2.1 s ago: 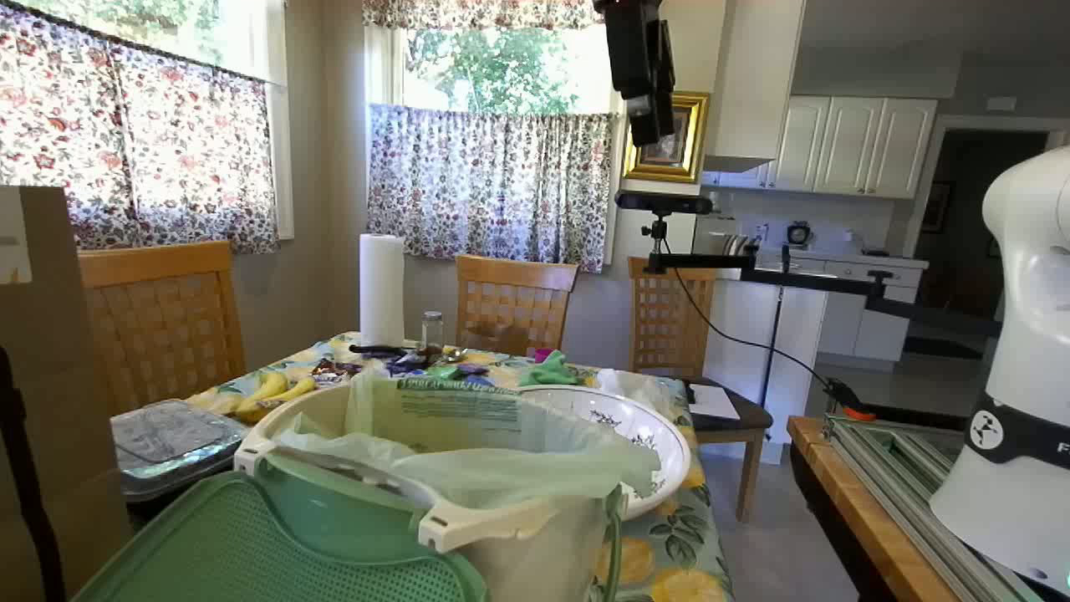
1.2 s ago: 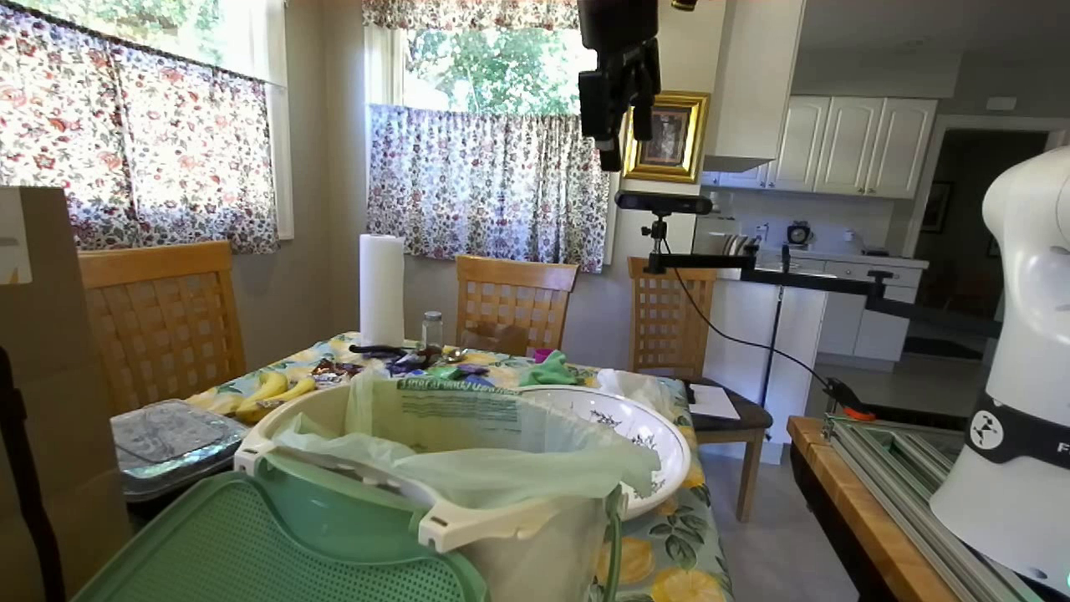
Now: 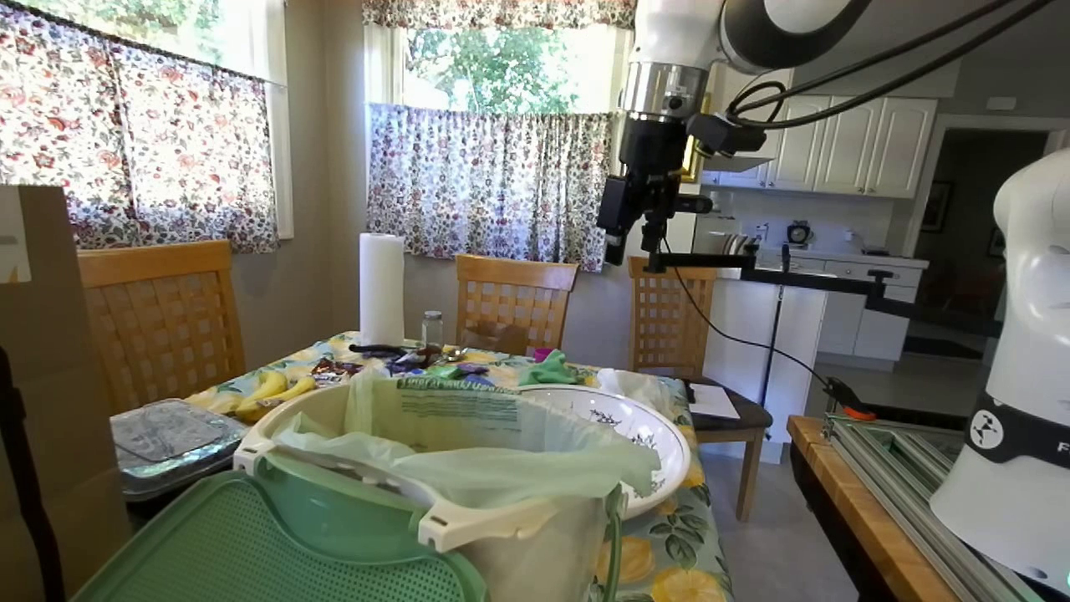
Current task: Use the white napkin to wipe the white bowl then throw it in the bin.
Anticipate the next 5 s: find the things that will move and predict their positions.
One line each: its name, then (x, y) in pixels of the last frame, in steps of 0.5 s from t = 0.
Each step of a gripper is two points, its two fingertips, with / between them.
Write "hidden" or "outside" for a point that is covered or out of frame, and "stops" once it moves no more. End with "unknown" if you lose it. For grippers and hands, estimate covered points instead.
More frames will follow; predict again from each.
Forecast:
gripper: (645, 250)/(612, 262) (654, 254)/(624, 269) (624, 271)/(606, 295) (627, 287)/(611, 310) (629, 293)/(613, 315) (635, 321)/(619, 342) (635, 331)/(620, 353) (637, 336)/(624, 360) (638, 347)/(626, 372) (640, 359)/(628, 385) (641, 360)/(628, 386)

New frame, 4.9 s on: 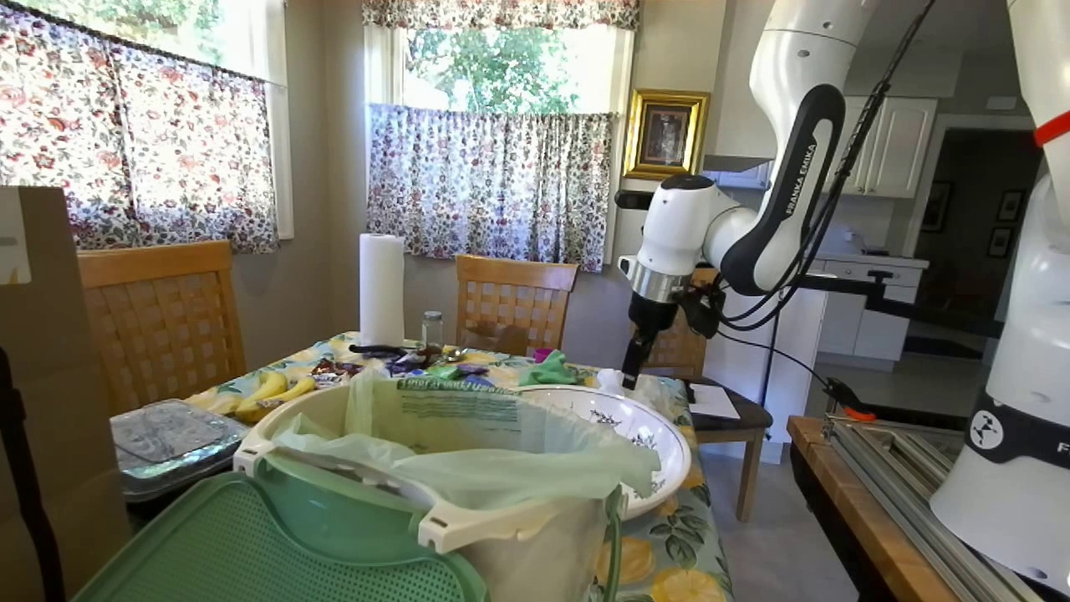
white napkin: (640, 395) (640, 395) (640, 395) (640, 395) (640, 395) (640, 395) (640, 395) (639, 394) (636, 392) (634, 390) (615, 386)
gripper: (640, 360)/(628, 387) (639, 348)/(621, 372) (639, 350)/(617, 373) (638, 348)/(612, 369) (637, 352)/(608, 373) (637, 359)/(608, 379) (629, 370)/(609, 384) (620, 384)/(618, 385) (617, 385)/(616, 385) (611, 382)/(610, 382) (599, 372)/(598, 372)

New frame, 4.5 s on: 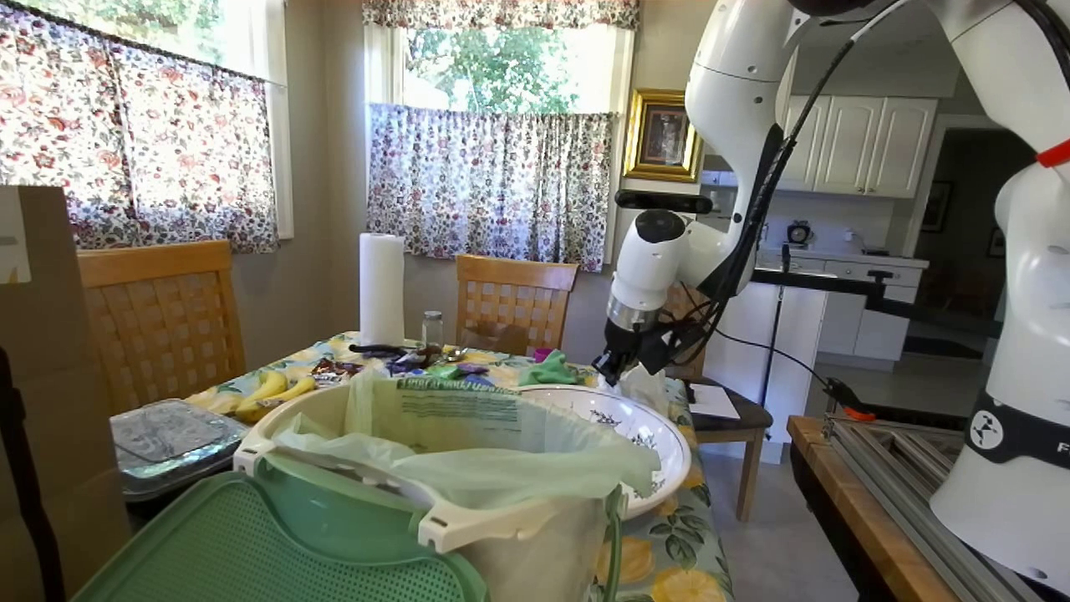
white napkin: (634, 390) (614, 385) (594, 381) (575, 384) (586, 425) (625, 448) (620, 441) (617, 436) (613, 429) (597, 424) (583, 426)
gripper: (610, 382)/(610, 382) (598, 371)/(597, 371) (581, 356)/(581, 356) (559, 363)/(559, 364) (569, 418)/(569, 418) (615, 456)/(614, 457) (612, 428)/(611, 429) (605, 423)/(605, 423) (599, 426)/(599, 426) (584, 424)/(584, 425) (558, 427)/(558, 428)

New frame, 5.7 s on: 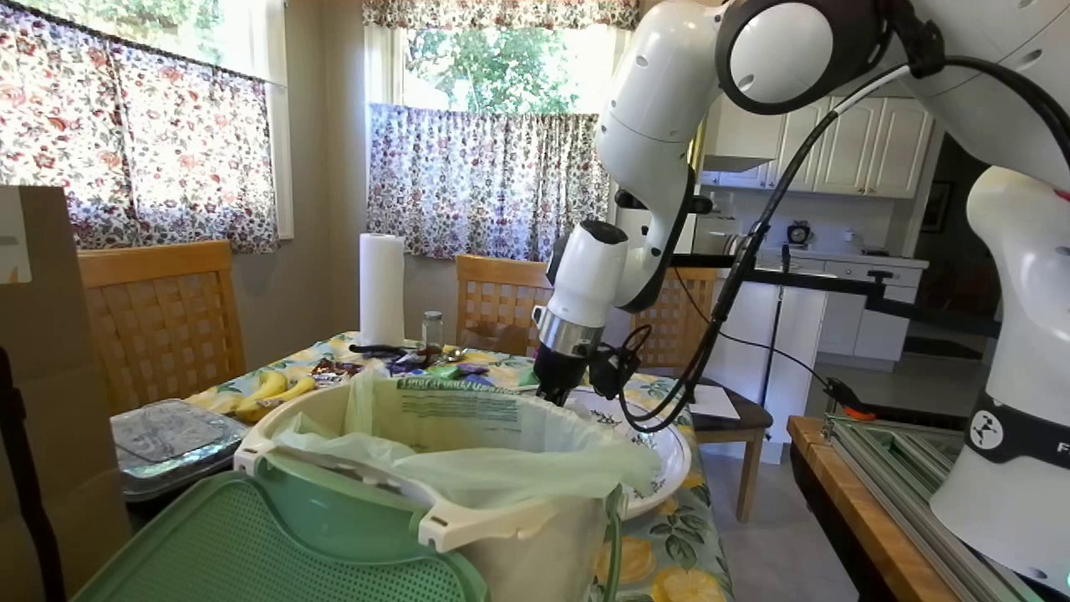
white napkin: (565, 430) (562, 435) (573, 440) (599, 444) (619, 443) (606, 429) (582, 422) (562, 423) (547, 428) (558, 436) (584, 439)
gripper: (535, 446)/(535, 446) (534, 458)/(533, 459) (543, 475)/(542, 476) (585, 481)/(585, 481) (610, 459)/(610, 460) (593, 437)/(593, 438) (564, 429)/(564, 429) (532, 430)/(531, 431) (516, 445)/(516, 446) (525, 466)/(525, 467) (564, 488)/(563, 488)

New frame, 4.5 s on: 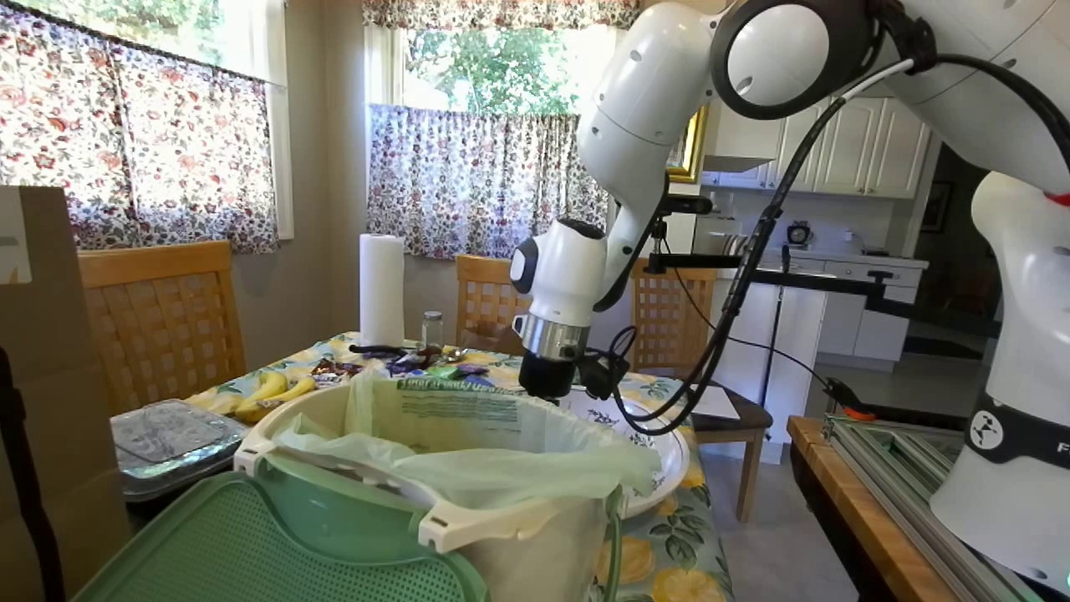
white napkin: (558, 436) (586, 439) (613, 442) (619, 434) (603, 427) (582, 423) (561, 423) (542, 419) (518, 401) (512, 377) (501, 355)
gripper: (526, 468)/(526, 469) (568, 488)/(568, 489) (609, 475)/(609, 476) (611, 447)/(611, 448) (594, 436)/(594, 436) (562, 427)/(562, 428) (536, 433)/(535, 434) (523, 420)/(522, 420) (505, 385)/(505, 385) (499, 350)/(499, 351) (499, 320)/(498, 320)

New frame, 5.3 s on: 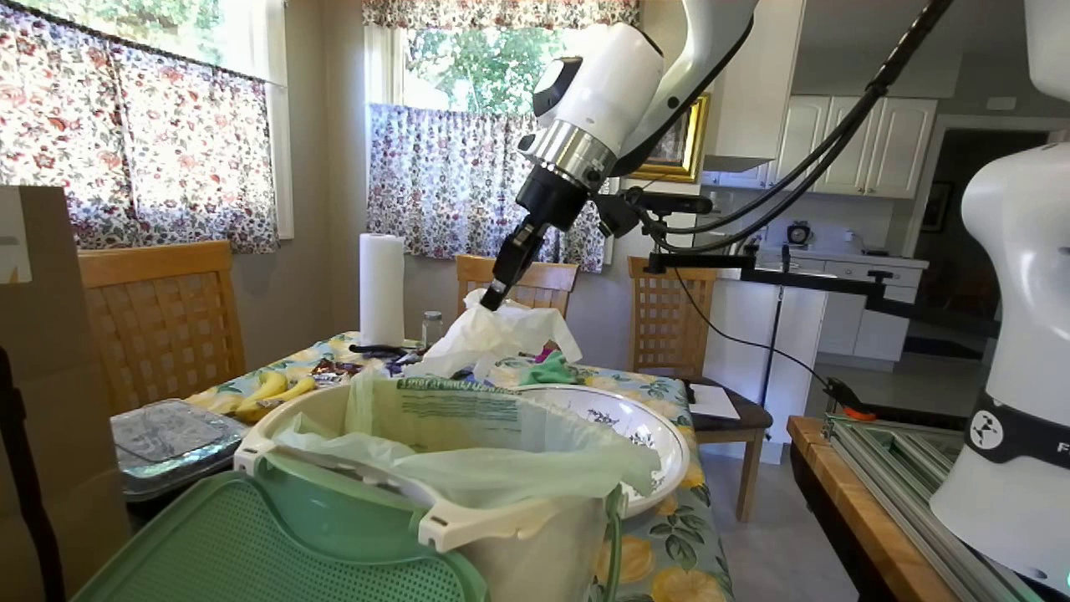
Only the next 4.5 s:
white napkin: (488, 343) (479, 349) (470, 359) (456, 373) (452, 397) (465, 428) (470, 447) (451, 463) stops
gripper: (490, 308)/(490, 308) (470, 317)/(469, 317) (458, 325)/(458, 325) (444, 328)/(444, 328) (450, 354)/(450, 354) (461, 406)/(462, 406) (455, 407)/(457, 412) (441, 357)/(426, 363) (501, 325)/(480, 339) (532, 302)/(508, 319)

